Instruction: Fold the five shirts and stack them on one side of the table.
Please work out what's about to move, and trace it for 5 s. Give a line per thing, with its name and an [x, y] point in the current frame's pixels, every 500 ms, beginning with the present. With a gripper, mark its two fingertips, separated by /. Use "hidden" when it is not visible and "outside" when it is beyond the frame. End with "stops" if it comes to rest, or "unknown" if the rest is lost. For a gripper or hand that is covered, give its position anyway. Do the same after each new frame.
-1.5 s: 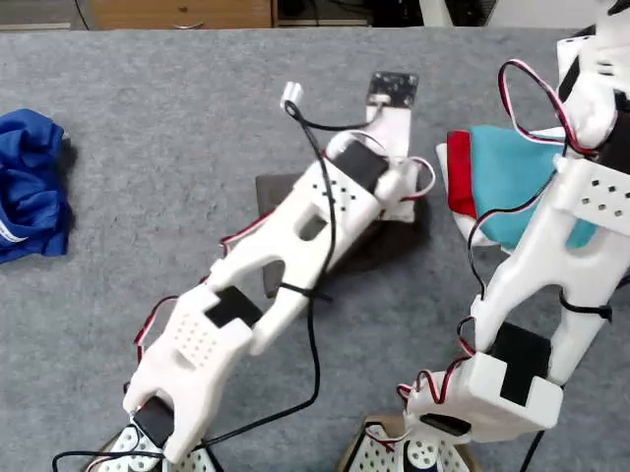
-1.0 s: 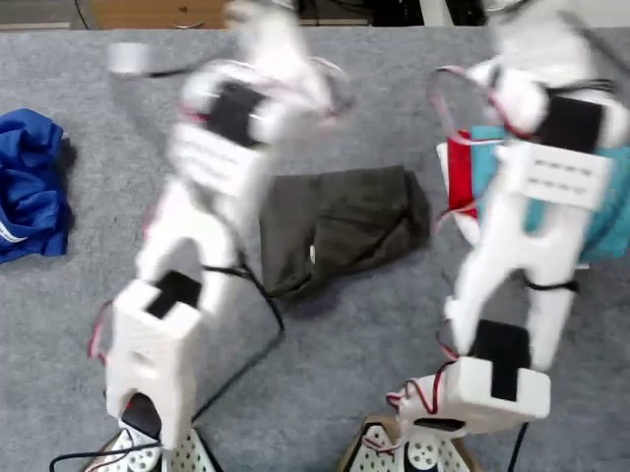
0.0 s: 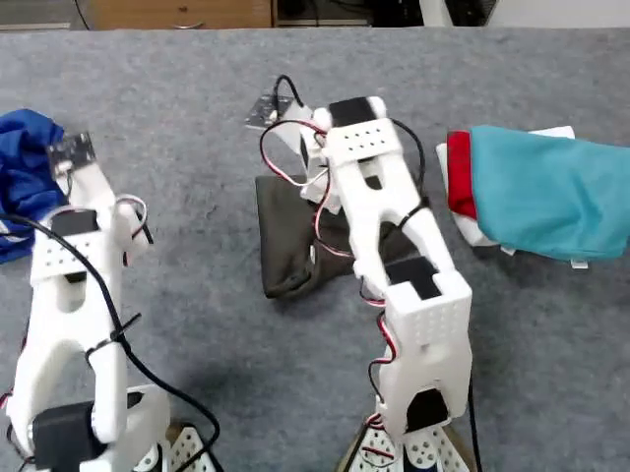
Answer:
left gripper: [126, 264]/[143, 256] [128, 267]/[144, 260] [130, 271]/[145, 264] [130, 270]/[145, 262] [133, 269]/[148, 262] [139, 269]/[154, 263] [139, 269]/[154, 263] [145, 267]/[160, 262] [247, 208]/[270, 206] [262, 214]/[274, 211] [222, 211]/[237, 209]
right gripper: [332, 214]/[318, 195] [324, 214]/[315, 201] [317, 214]/[311, 206] [371, 238]/[365, 230] [375, 242]/[366, 229] [346, 232]/[331, 210] [401, 275]/[383, 271] [413, 254]/[400, 242] [405, 286]/[381, 277] [430, 276]/[416, 260] [436, 286]/[419, 273]

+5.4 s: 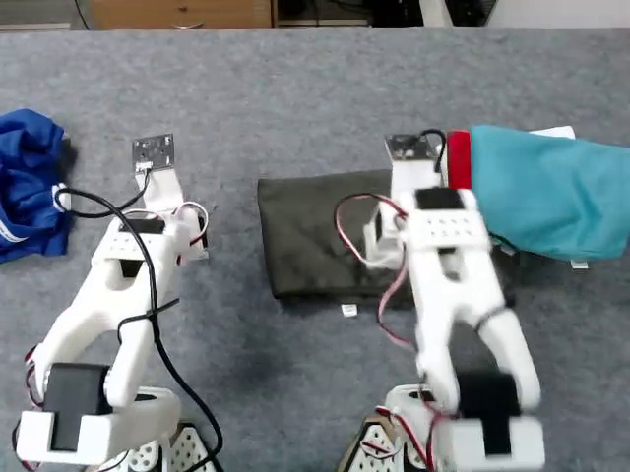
olive green shirt: [343, 237] [343, 237] [344, 233] [472, 163] [495, 181] [517, 199] [529, 197] [535, 193] [535, 197] stops
left gripper: [177, 271]/[191, 269] [177, 270]/[191, 268] [177, 271]/[191, 269] [177, 271]/[191, 269] [177, 272]/[191, 270] [177, 272]/[191, 270] [173, 274]/[187, 271] [169, 275]/[183, 273] [168, 276]/[182, 273] [44, 252]/[66, 242] [15, 236]/[26, 230]
right gripper: [408, 267]/[380, 264] [402, 240]/[380, 242] [404, 220]/[396, 219] [502, 141]/[494, 139] [547, 160]/[539, 157] [592, 179]/[585, 175] [588, 186]/[580, 182] [578, 185]/[569, 180] [598, 159]/[582, 150] [588, 150]/[571, 143] [519, 153]/[502, 149]

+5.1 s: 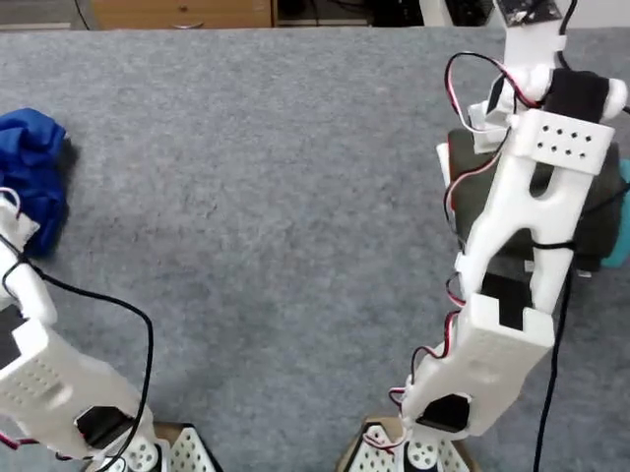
blue shirt with bear print: [27, 183] [116, 204] [172, 219] [177, 225] [183, 232] [192, 257] [203, 287] [206, 293] [208, 293] [203, 293] [176, 280]
left gripper: [16, 233]/[24, 229] [171, 271]/[180, 272] [235, 282]/[245, 284] [163, 254]/[173, 251] [91, 226]/[101, 219] [47, 245]/[58, 235] [10, 275]/[23, 264] [78, 221]/[94, 209] [155, 163]/[172, 154] [142, 175]/[150, 171] [37, 176]/[45, 172]
right gripper: [503, 154]/[485, 150] [501, 154]/[483, 150] [460, 168]/[444, 165] [361, 203]/[349, 200] [262, 237]/[253, 235] [240, 290]/[233, 291] [237, 348]/[232, 353] [301, 327]/[293, 330] [366, 294]/[354, 295] [362, 296]/[350, 297] [335, 309]/[320, 312]

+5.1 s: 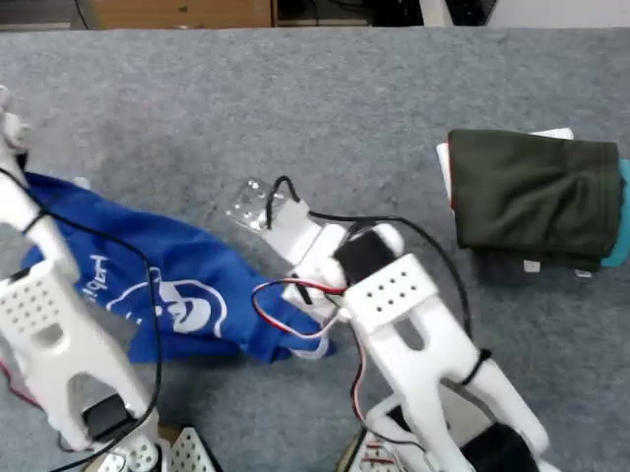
blue shirt with bear print: [166, 275] [177, 297] [153, 330] [180, 234] [188, 244] [199, 255] [211, 261] [214, 261] [216, 259] [221, 256] [222, 267]
left gripper: [15, 177]/[23, 173] [4, 269]/[12, 264] [2, 395]/[8, 389] [24, 272]/[30, 267] [23, 245]/[30, 240] [35, 249]/[42, 244] [63, 287]/[70, 282] [79, 299]/[86, 294] stops
right gripper: [321, 314]/[304, 318] [242, 289]/[224, 294] [222, 319]/[216, 316] [270, 182]/[262, 182] [288, 233]/[280, 232] [315, 265]/[304, 263] [323, 243]/[307, 242] [293, 205]/[277, 205] [287, 200]/[278, 199] [307, 195]/[298, 193] [333, 242]/[322, 242]

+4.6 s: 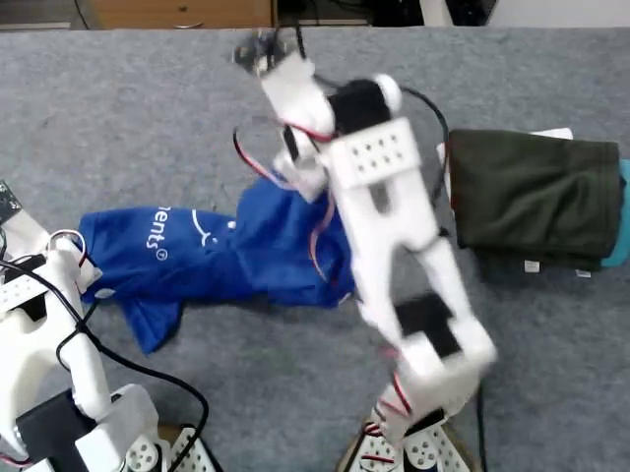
blue shirt with bear print: [222, 256] [222, 269] [222, 283] [222, 283] [222, 283] [222, 283] [222, 283] [222, 283] [222, 283] [224, 281] [251, 238]
left gripper: [79, 298]/[86, 293] [79, 298]/[86, 293] [79, 298]/[86, 293] [79, 298]/[86, 293] [79, 298]/[86, 293] [79, 298]/[86, 293] [79, 298]/[86, 293] [79, 298]/[86, 293] [79, 298]/[86, 293] [75, 291]/[82, 286] [0, 195]/[6, 189]
right gripper: [311, 194]/[302, 192] [338, 254]/[327, 255] [365, 315]/[352, 319] [363, 317]/[350, 316] [360, 320]/[348, 313] [359, 314]/[346, 307] [358, 313]/[345, 306] [356, 310]/[345, 304] [351, 305]/[345, 300] [354, 282]/[348, 277] [431, 96]/[422, 99]

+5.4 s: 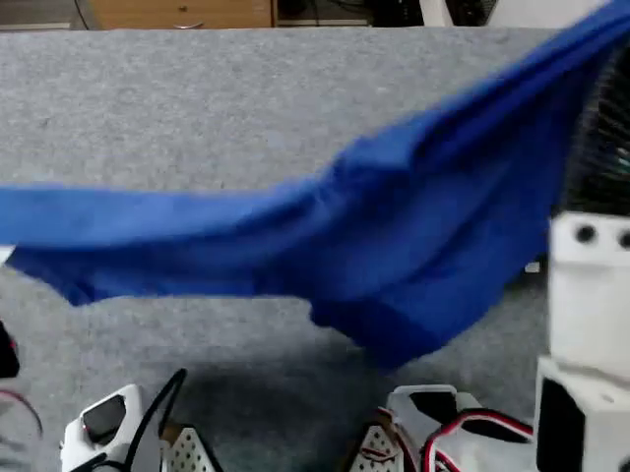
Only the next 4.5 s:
blue shirt with bear print: [352, 216] [330, 275] [251, 206] [223, 185] [213, 191] [223, 227] [224, 242] [223, 245] [222, 248] [222, 252]
left gripper: outside outside outside outside [16, 125]/[22, 120] [48, 200]/[56, 195] [61, 261]/[69, 256] [64, 285]/[73, 280] [69, 306]/[80, 300] [77, 314]/[100, 304]
right gripper: [628, 28]/[619, 34] [628, 48]/[622, 55] [470, 4]/[460, 7] [375, 7]/[366, 10] [327, 31]/[319, 34] [353, 104]/[346, 104] [377, 190]/[369, 187] [383, 258]/[376, 254] [388, 313]/[381, 307] [388, 321]/[382, 305]

